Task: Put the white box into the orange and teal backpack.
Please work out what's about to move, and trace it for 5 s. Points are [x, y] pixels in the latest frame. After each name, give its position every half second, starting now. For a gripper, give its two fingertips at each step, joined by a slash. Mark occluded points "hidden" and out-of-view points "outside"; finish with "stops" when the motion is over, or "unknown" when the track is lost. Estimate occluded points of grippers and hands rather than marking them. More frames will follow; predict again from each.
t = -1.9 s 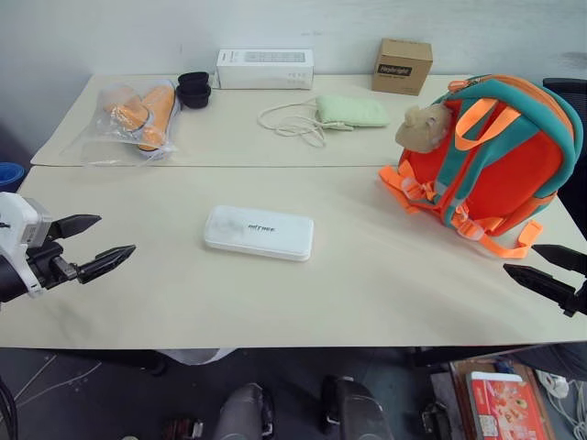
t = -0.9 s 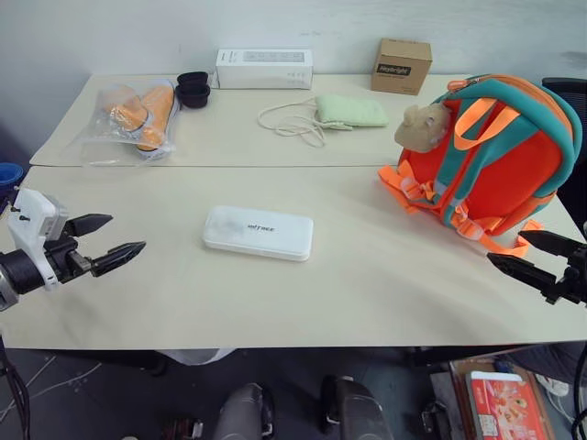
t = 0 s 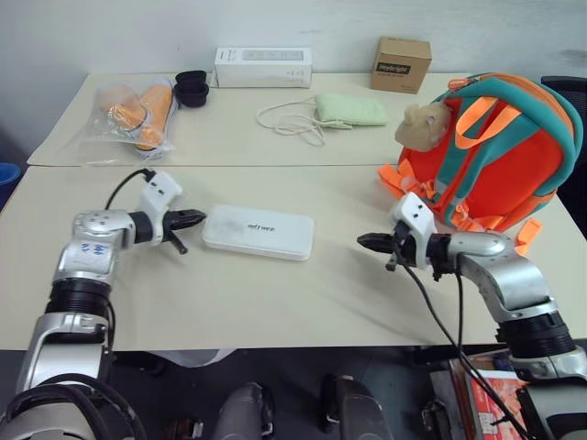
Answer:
white flat plastic box: [259, 233] [285, 238] [291, 241] [298, 243] [302, 243] [303, 242] [299, 227] [293, 194] [282, 169] [257, 140] [263, 123]
orange and teal backpack: [490, 156] [490, 156] [490, 156] [490, 156] [490, 156] [490, 156] [490, 156] [486, 154] [481, 150] [473, 165] [446, 197]
beige plush keychain: [423, 127] [423, 127] [423, 127] [423, 127] [423, 127] [423, 127] [423, 127] [418, 126] [413, 121] [395, 147] [370, 199]
left gripper: [206, 215]/[202, 214] [234, 234]/[231, 231] [242, 236]/[237, 236] [250, 238]/[242, 241] [263, 239]/[254, 242] [275, 239]/[267, 241] [275, 226]/[268, 228] [266, 201]/[258, 202] [257, 181]/[249, 182] [238, 154]/[230, 155] [239, 139]/[231, 139]
right gripper: [357, 240]/[362, 238] [349, 241]/[355, 239] [352, 241]/[357, 240] [354, 241]/[359, 240] [352, 243]/[358, 241] [350, 245]/[356, 244] [387, 243]/[399, 235] [432, 204]/[460, 194] [427, 168]/[459, 166] [408, 195]/[435, 186] [409, 251]/[430, 226]

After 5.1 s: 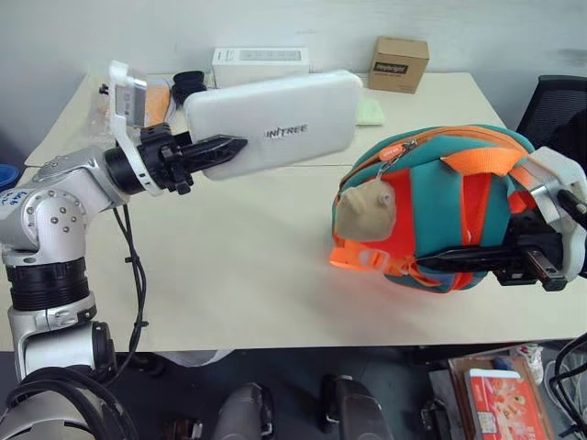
white flat plastic box: [274, 125] [305, 158] [331, 173] [360, 169] [402, 191] [411, 199] [415, 202] hidden hidden hidden hidden
orange and teal backpack: [437, 205] [444, 203] [456, 209] [454, 205] [454, 203] [451, 203] [449, 202] [449, 206] [449, 207] stops
beige plush keychain: [366, 210] [374, 207] [371, 210] [367, 205] [363, 205] [360, 202] [361, 203] [346, 180] [347, 181] [351, 189] [354, 197]
left gripper: [248, 141]/[239, 140] [273, 171]/[267, 159] [298, 184]/[293, 163] [330, 176]/[325, 155] [360, 196]/[357, 167] [347, 197]/[342, 155] [362, 216]/[360, 166] [303, 166]/[293, 131] [328, 157]/[327, 150] [326, 167]/[325, 146] [324, 178]/[323, 142]
right gripper: [415, 261]/[435, 233] [426, 258]/[443, 230] [415, 264]/[435, 235] [410, 262]/[429, 233] [402, 260]/[422, 231] [396, 257]/[415, 230] [394, 255]/[414, 228] [396, 261]/[415, 235] [398, 262]/[417, 236] [396, 264]/[416, 238] [395, 266]/[414, 240]

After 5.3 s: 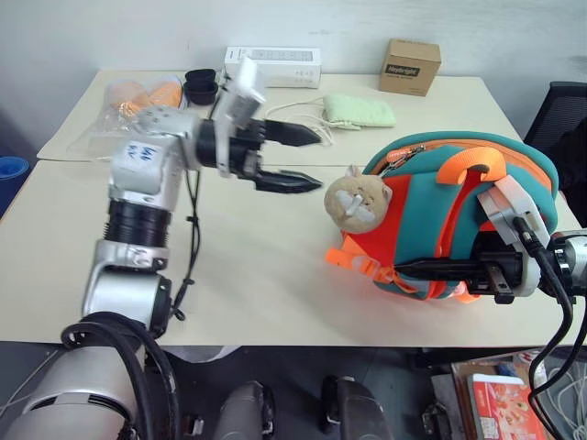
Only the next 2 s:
orange and teal backpack: [453, 212] [445, 213] [432, 210] [430, 205] [429, 198]
beige plush keychain: [357, 202] [346, 201] [299, 179] [295, 197] [302, 220]
left gripper: [323, 184]/[322, 139] [359, 212]/[354, 179] [310, 187]/[306, 165] [303, 205]/[301, 188] [313, 230]/[310, 215]
right gripper: [393, 268]/[413, 241] [388, 268]/[408, 241] [393, 268]/[412, 242] [400, 258]/[420, 233] [405, 246]/[425, 222]

